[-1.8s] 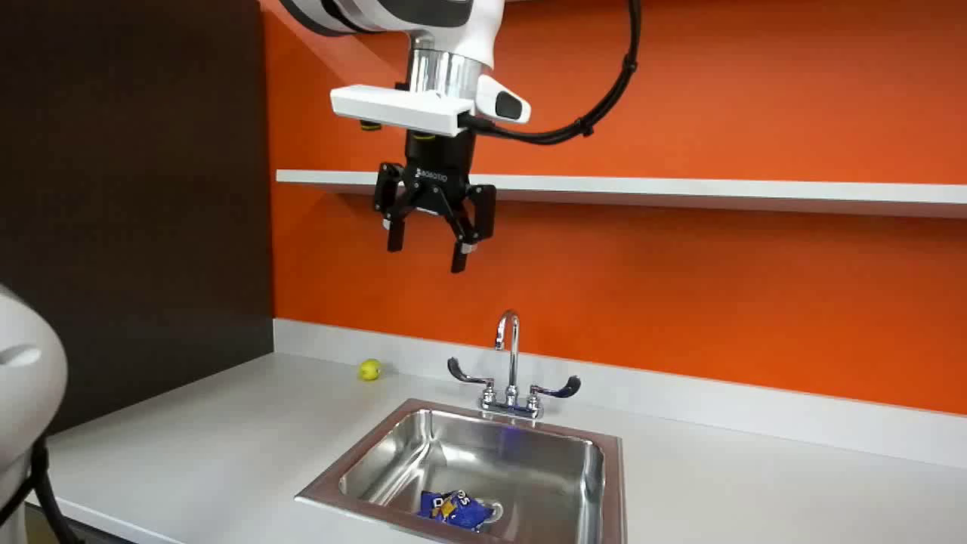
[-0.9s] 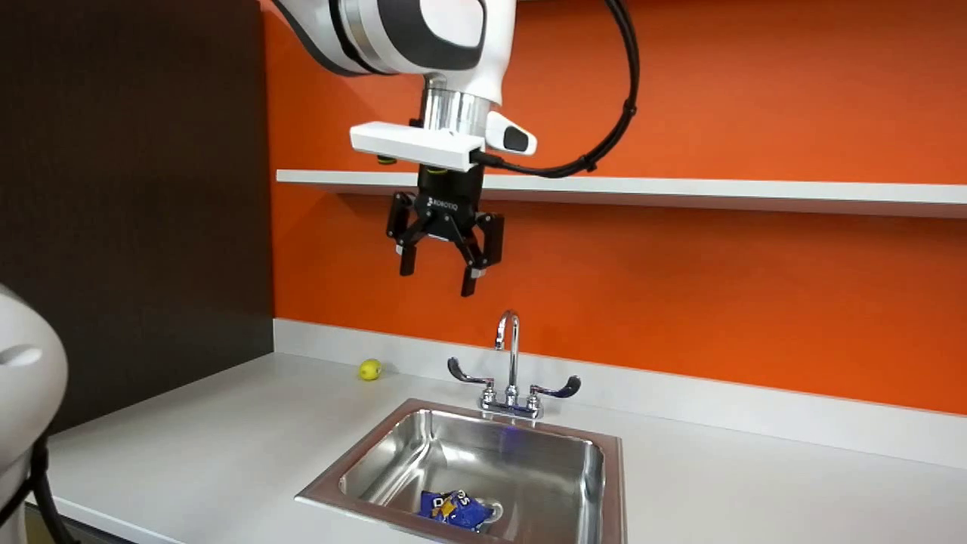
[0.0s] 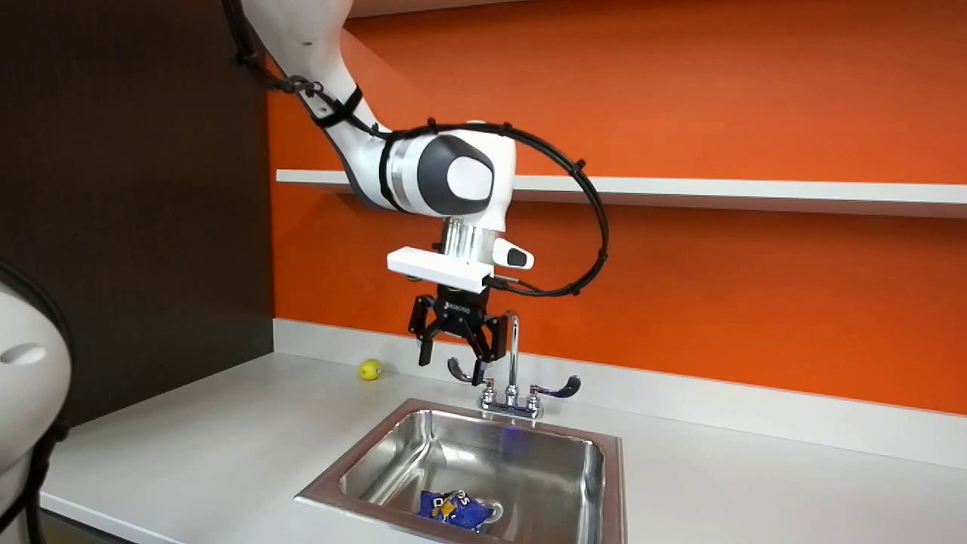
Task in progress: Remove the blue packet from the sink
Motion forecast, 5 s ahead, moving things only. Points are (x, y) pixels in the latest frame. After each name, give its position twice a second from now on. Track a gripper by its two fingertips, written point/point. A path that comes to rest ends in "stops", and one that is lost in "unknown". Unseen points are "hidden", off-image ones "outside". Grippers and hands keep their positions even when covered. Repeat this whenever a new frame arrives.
gripper: (477, 384)/(427, 367) (486, 420)/(436, 405) (486, 454)/(438, 440) (479, 474)/(432, 460) (475, 490)/(427, 476) (474, 501)/(427, 487) (479, 508)/(432, 494) (483, 512)/(436, 499) (484, 515)/(438, 503) (469, 519)/(449, 513) (460, 513)/(460, 513)

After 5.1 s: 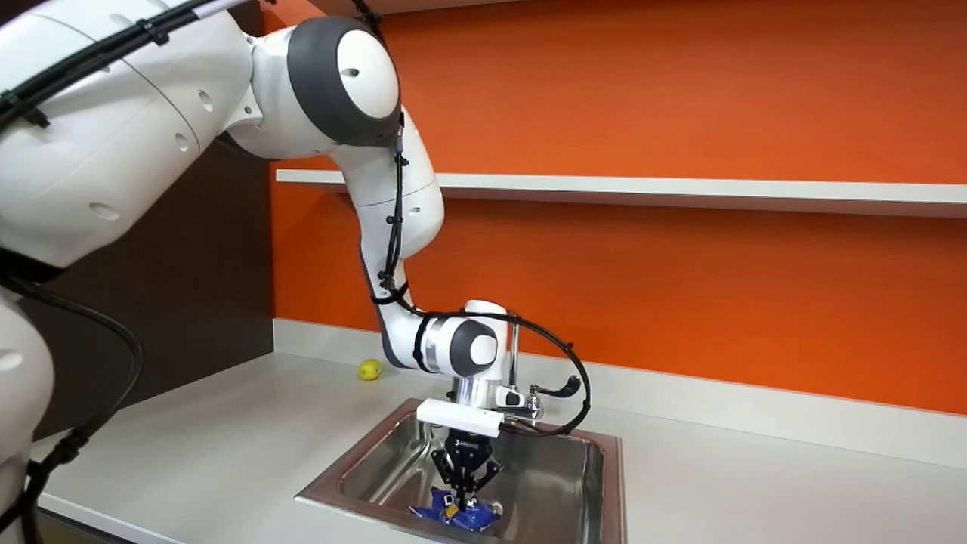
blue snack packet: (456, 512) (460, 500) (452, 474) (439, 443) (413, 414) (378, 398) (344, 401) (329, 415) (326, 421) (325, 424) (328, 431)
gripper: (460, 513)/(460, 513) (466, 500)/(465, 500) (468, 469)/(467, 469) (450, 436)/(450, 436) (425, 405)/(424, 405) (386, 384)/(385, 384) (354, 389)/(354, 389) (339, 402)/(338, 403) (337, 409)/(336, 409) stops

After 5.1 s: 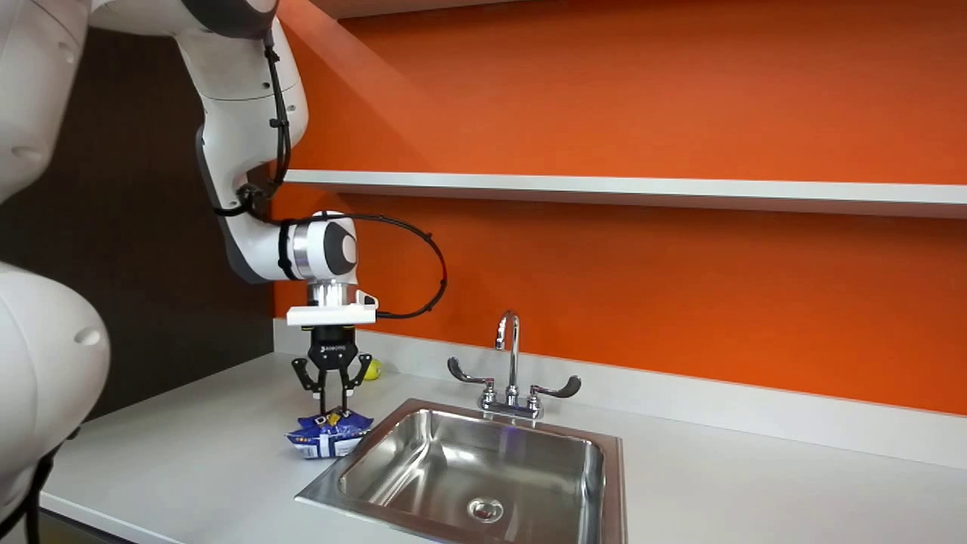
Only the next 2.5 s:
gripper: (344, 409)/(326, 411) (363, 387)/(318, 392) (371, 364)/(323, 369) (385, 345)/(338, 346) (387, 335)/(342, 332) (383, 336)/(338, 329)

